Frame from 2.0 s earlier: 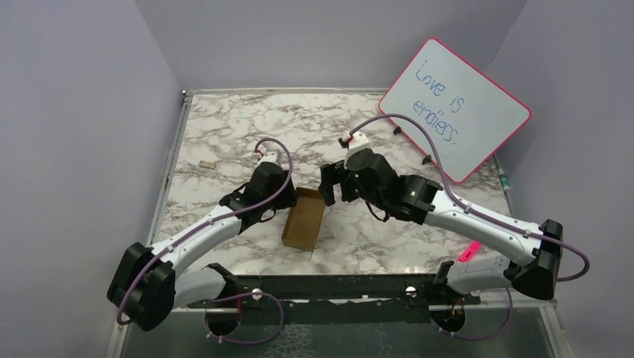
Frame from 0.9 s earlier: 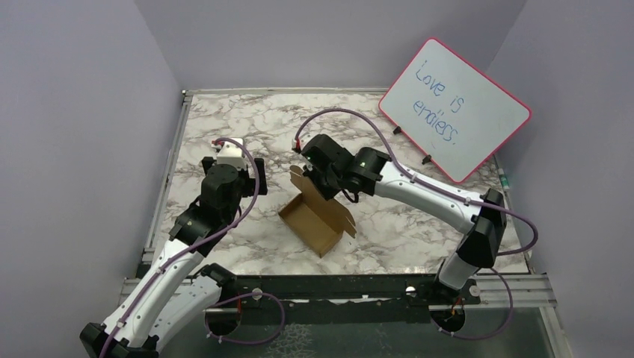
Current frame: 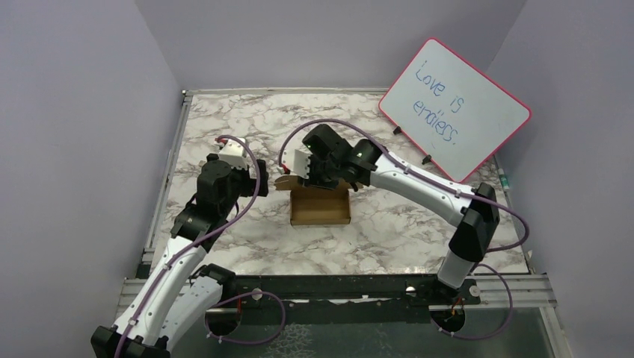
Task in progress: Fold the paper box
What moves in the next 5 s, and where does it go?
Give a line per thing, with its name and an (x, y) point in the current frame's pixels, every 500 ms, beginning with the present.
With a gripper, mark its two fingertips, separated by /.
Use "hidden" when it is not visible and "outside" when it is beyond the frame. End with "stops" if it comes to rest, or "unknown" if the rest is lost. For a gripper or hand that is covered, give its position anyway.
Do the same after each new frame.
robot's left gripper: (236, 168)/(266, 172) (253, 169)/(280, 180) (266, 160)/(287, 180) (278, 168)/(290, 186) (278, 175)/(285, 185) (282, 182)/(282, 182) (283, 181)/(283, 181) (285, 178)/(285, 178) (288, 177)/(288, 177) (289, 179)/(289, 179) (290, 185)/(290, 185)
robot's right gripper: (317, 185)/(318, 176) (352, 186)/(361, 165) (355, 183)/(361, 167) (353, 182)/(356, 172) (354, 181)/(356, 175) (354, 180)/(354, 179) (351, 179)/(351, 179) (347, 173)/(348, 173) (347, 173)/(347, 173) (347, 177)/(347, 177) (346, 184)/(347, 184)

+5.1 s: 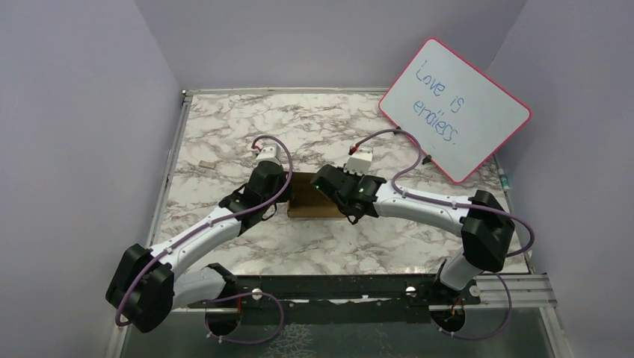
robot's left gripper: (290, 186)/(291, 186) (284, 200)/(289, 200) (271, 202)/(290, 201) (267, 181)/(290, 181) (272, 170)/(292, 170) (277, 195)/(295, 195) (280, 201)/(296, 199) (282, 192)/(299, 190) (278, 189)/(300, 187) (248, 154)/(279, 157) (231, 167)/(263, 169)
robot's right gripper: (346, 185)/(347, 185) (350, 201)/(355, 202) (352, 206)/(375, 209) (350, 181)/(380, 180) (346, 169)/(372, 167) (347, 197)/(369, 194) (346, 199)/(367, 196) (344, 196)/(365, 190) (327, 211)/(344, 194) (316, 230)/(325, 206) (319, 217)/(320, 209)

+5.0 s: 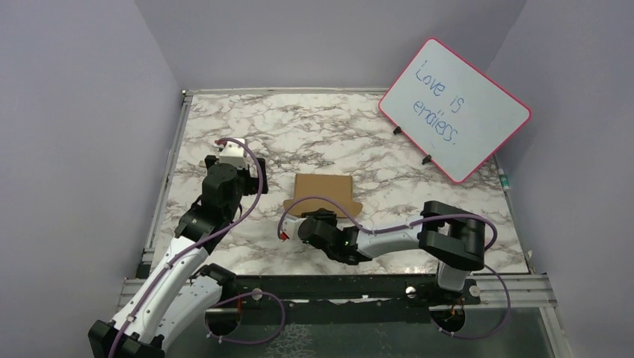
brown cardboard box: (323, 197) (323, 194) (323, 194) (323, 194) (323, 192) (324, 190) (327, 195) (332, 204) stops
robot's left gripper: (231, 167)/(263, 169) (229, 167)/(260, 169) (229, 166)/(260, 168) (230, 166)/(261, 168) (228, 166)/(259, 168) (227, 166)/(258, 168) (228, 167)/(259, 169) (232, 167)/(263, 169) (252, 173)/(279, 177) (280, 193)/(301, 192) (297, 203)/(312, 202)
robot's right gripper: (319, 216)/(320, 209) (317, 214)/(317, 214) (312, 213)/(312, 213) (316, 227)/(318, 208) (315, 218)/(315, 199) (312, 201)/(312, 200) (310, 195)/(310, 195) (320, 213)/(320, 212) (322, 228)/(326, 211) (348, 199)/(367, 188) (356, 208)/(368, 205)

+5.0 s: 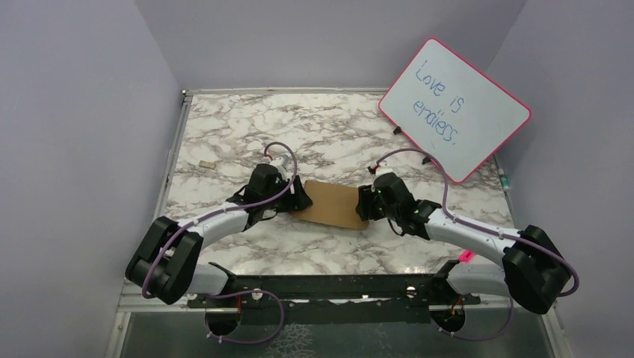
brown cardboard box: (331, 205) (327, 203) (320, 204) (320, 204) (320, 204) (323, 204) (348, 185) (344, 183) (336, 183) (327, 192) (324, 193)
robot's left gripper: (296, 202)/(312, 201) (287, 194)/(305, 193) (265, 182)/(288, 177) (276, 210)/(295, 204) (282, 210)/(300, 206) (284, 208)/(301, 202) (287, 206)/(303, 201) (297, 203)/(312, 198) (311, 199)/(324, 196) (316, 207)/(329, 206) (312, 206)/(326, 205)
robot's right gripper: (357, 208)/(371, 204) (342, 217)/(351, 213) (339, 209)/(354, 202) (338, 194)/(348, 190) (339, 193)/(342, 193) (344, 197)/(345, 197) (352, 203)/(353, 204) (355, 200)/(357, 201) (346, 189)/(350, 189) (330, 187)/(335, 185) (330, 187)/(336, 184)

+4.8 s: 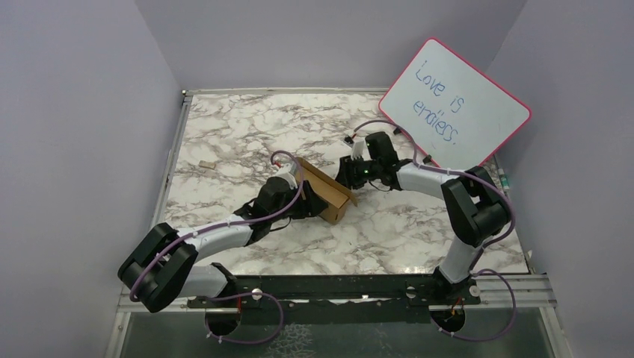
robot's left gripper: (314, 205)/(327, 204) (312, 206)/(325, 204) (316, 207)/(331, 206) (282, 178)/(306, 183) (259, 159)/(284, 170) (274, 159)/(292, 171) (283, 159)/(296, 170) (288, 163)/(298, 172) (295, 171)/(299, 174) (294, 179)/(295, 180) (290, 183)/(292, 184)
robot's right gripper: (330, 189)/(336, 187) (329, 185)/(335, 181) (326, 182)/(333, 178) (357, 159)/(371, 154) (370, 187)/(385, 181) (359, 199)/(373, 192) (357, 199)/(363, 195) (358, 195)/(359, 195) (357, 195)/(358, 195) (354, 195)/(354, 195) (349, 193)/(349, 193)

